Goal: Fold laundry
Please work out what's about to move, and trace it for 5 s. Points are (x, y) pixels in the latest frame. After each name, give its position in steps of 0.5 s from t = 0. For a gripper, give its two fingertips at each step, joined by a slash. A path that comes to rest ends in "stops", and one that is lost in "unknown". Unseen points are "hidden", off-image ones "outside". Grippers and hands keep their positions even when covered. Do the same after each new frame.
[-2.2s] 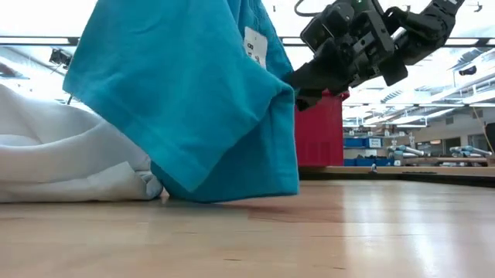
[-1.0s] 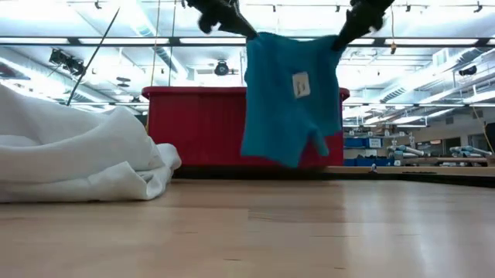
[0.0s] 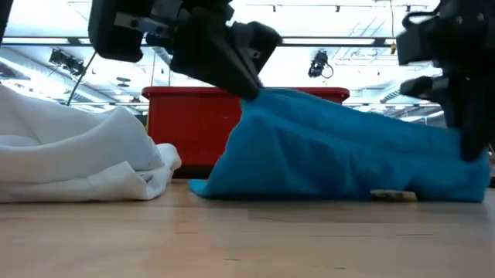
teal shorts: (340, 156) (364, 195) (364, 195) (364, 195) (364, 195) (364, 195) (363, 195) (362, 194) (363, 192) (371, 142) (370, 115)
robot's left gripper: (254, 94)/(251, 94) (245, 134)/(229, 134) (225, 160)/(205, 170) (246, 155)/(229, 167) (222, 141)/(203, 145) (219, 182)/(201, 186) (207, 185)/(206, 185) (203, 182)/(202, 183) (203, 182)/(202, 182) (207, 133)/(206, 133) (198, 74)/(197, 74)
robot's right gripper: (478, 161)/(470, 160) outside outside/(491, 132) (370, 54)/(348, 72) (365, 57)/(345, 74) (351, 112)/(329, 119) (342, 88)/(314, 101) (342, 155)/(304, 149) (331, 219)/(318, 209) (438, 57)/(434, 59) outside

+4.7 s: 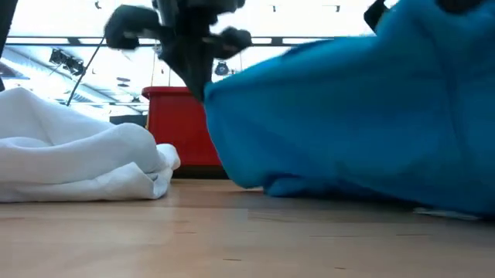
teal shorts: (375, 120) (368, 112) (381, 123) (391, 136) (402, 153) (402, 154) (406, 162) (397, 173) (387, 185) (384, 176) (379, 174)
robot's left gripper: (204, 102)/(203, 102) (213, 68)/(212, 68) (252, 85)/(251, 86) (275, 102)/(274, 102) (302, 136)/(301, 137) (313, 144)/(306, 149) (293, 141)/(269, 151) (313, 170)/(303, 178) (302, 197)/(290, 207) (293, 202)/(276, 212) (294, 203)/(276, 214)
robot's right gripper: (433, 17)/(424, 23) outside outside outside outside outside outside outside outside outside outside

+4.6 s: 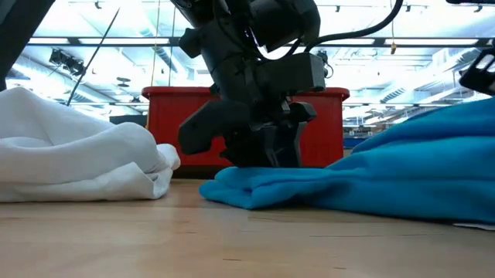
teal shorts: (383, 174) (378, 175) (373, 176) (363, 181) (354, 186) (360, 184) (360, 184) (363, 184) (369, 184) (366, 182) (360, 179)
robot's left gripper: (294, 202)/(276, 213) (294, 203)/(276, 214) (279, 208)/(260, 218) (260, 193)/(242, 200) (260, 175)/(244, 181) (305, 136)/(290, 144) (416, 65)/(424, 63) (245, 169)/(223, 181) (216, 186)/(188, 195) (250, 176)/(246, 187) (279, 147)/(256, 165)
robot's right gripper: outside outside outside/(473, 79) outside/(450, 165) outside (428, 96)/(415, 100) (402, 104)/(403, 106) (386, 81)/(386, 88) (379, 86)/(379, 92) (377, 80)/(376, 87) (376, 81)/(376, 87)

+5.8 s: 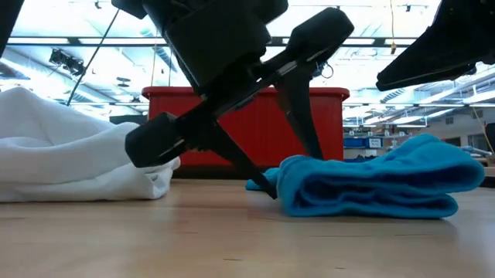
teal shorts: (373, 181) (375, 181) (375, 181) (373, 182) (344, 176) (344, 189) (331, 189) (322, 190) (314, 191) (288, 187) (249, 181)
robot's left gripper: (319, 163)/(276, 192) (337, 141)/(281, 185) (334, 164)/(280, 201) (309, 215)/(297, 223) (283, 159)/(280, 160) (223, 157)/(218, 159) (210, 161)/(205, 162) (229, 43)/(226, 42) (225, 67)/(220, 65) (231, 114)/(142, 123) (266, 141)/(228, 164)
robot's right gripper: (378, 83)/(377, 89) (378, 83)/(377, 89) (377, 82)/(377, 88) (377, 82)/(376, 88) (365, 110)/(364, 110) (297, 146)/(291, 145) (291, 206)/(288, 203) (322, 217)/(313, 215) (334, 224)/(323, 220) (300, 209)/(302, 210) (289, 199)/(299, 202)

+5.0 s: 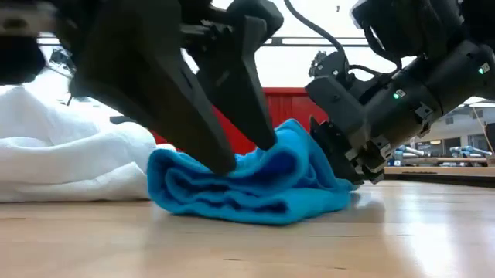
teal shorts: (249, 181) (251, 181) (254, 182) (258, 178) (261, 154) (281, 140) (310, 130) (321, 136) stops
robot's left gripper: (266, 141)/(228, 164) (241, 152)/(204, 183) (237, 180)/(203, 218) (225, 191)/(216, 200) (222, 123)/(221, 123) (228, 92)/(228, 92) (282, 74)/(282, 74) (282, 64)/(282, 64) (276, 70)/(276, 70) stops
robot's right gripper: (289, 199)/(299, 202) (290, 199)/(299, 202) (290, 199)/(299, 202) (288, 198)/(298, 201) (292, 201)/(299, 204) (316, 193)/(313, 197) (332, 181)/(323, 186) (344, 161)/(335, 170) (356, 149)/(348, 157) (385, 140)/(380, 144) (369, 184)/(372, 181)

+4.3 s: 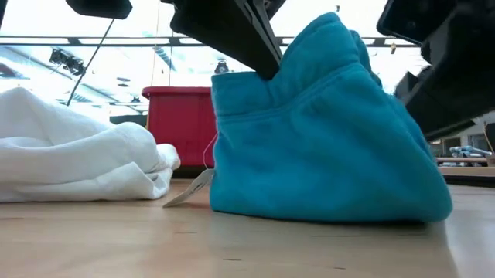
teal shorts: (321, 137) (321, 137) (322, 139) (329, 151) (336, 163) (341, 170) (342, 170) (342, 171) (341, 175) (340, 179) (336, 180)
robot's left gripper: (278, 71)/(278, 71) (277, 72)/(277, 72) (282, 75)/(282, 75) (307, 85)/(307, 85) (320, 88)/(320, 88) (329, 115)/(327, 119) (324, 78)/(312, 84) (320, 138)/(314, 143) (314, 164)/(309, 172) stops
robot's right gripper: (387, 144)/(375, 154) (372, 164)/(373, 161) (362, 199)/(364, 197) (368, 202)/(368, 201) (368, 203)/(368, 201) (367, 202)/(368, 201) (368, 203)/(368, 201) (367, 202)/(367, 200) (395, 175)/(394, 175) (416, 120)/(413, 123) (356, 131)/(354, 130)

